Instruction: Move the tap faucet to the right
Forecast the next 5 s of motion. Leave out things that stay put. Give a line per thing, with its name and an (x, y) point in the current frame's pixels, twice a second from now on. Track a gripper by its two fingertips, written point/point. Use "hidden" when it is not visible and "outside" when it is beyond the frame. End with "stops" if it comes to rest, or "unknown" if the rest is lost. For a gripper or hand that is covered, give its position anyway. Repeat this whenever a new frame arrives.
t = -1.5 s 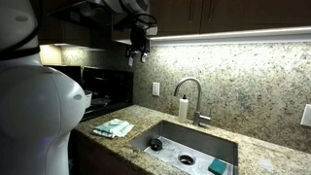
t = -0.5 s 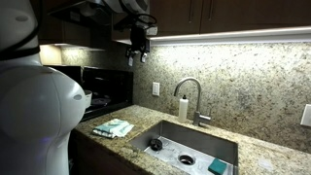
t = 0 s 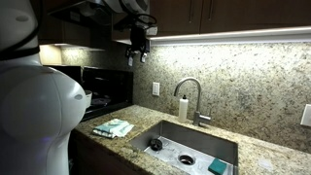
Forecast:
gripper: (143, 63)/(131, 66) (143, 63)/(132, 66) (133, 53)/(123, 56) (127, 62)/(116, 64) (123, 84)/(114, 86) (123, 84)/(113, 85) (125, 94)/(115, 93) (143, 107)/(134, 105) (148, 105)/(139, 103) (152, 104)/(144, 102) (156, 103)/(148, 101)

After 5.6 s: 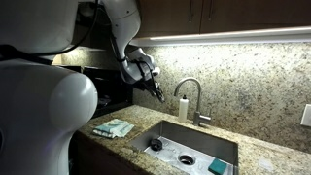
silver gooseneck faucet: (192, 97) (192, 97) (192, 97) (192, 97) (192, 97) (192, 97) (192, 97) (194, 97) (197, 98) (200, 98) (200, 98)
gripper: (161, 99)/(153, 96) (167, 92)/(159, 90) (166, 90)/(158, 88) (174, 91)/(166, 89) (178, 93)/(171, 90) (181, 92)/(174, 90) (187, 94)/(180, 91) (191, 97)/(184, 94) (202, 102)/(195, 98) (210, 103)/(203, 98) (205, 107)/(197, 102)

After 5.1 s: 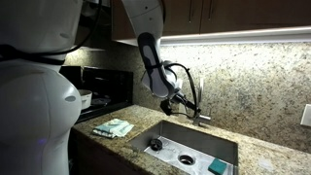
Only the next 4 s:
gripper: (200, 111)/(192, 106) (185, 124)/(176, 119) (176, 137)/(163, 133) (173, 140)/(158, 136) (176, 132)/(161, 128) (162, 139)/(147, 135) (151, 137)/(136, 134) (158, 121)/(143, 118) (166, 110)/(150, 107)

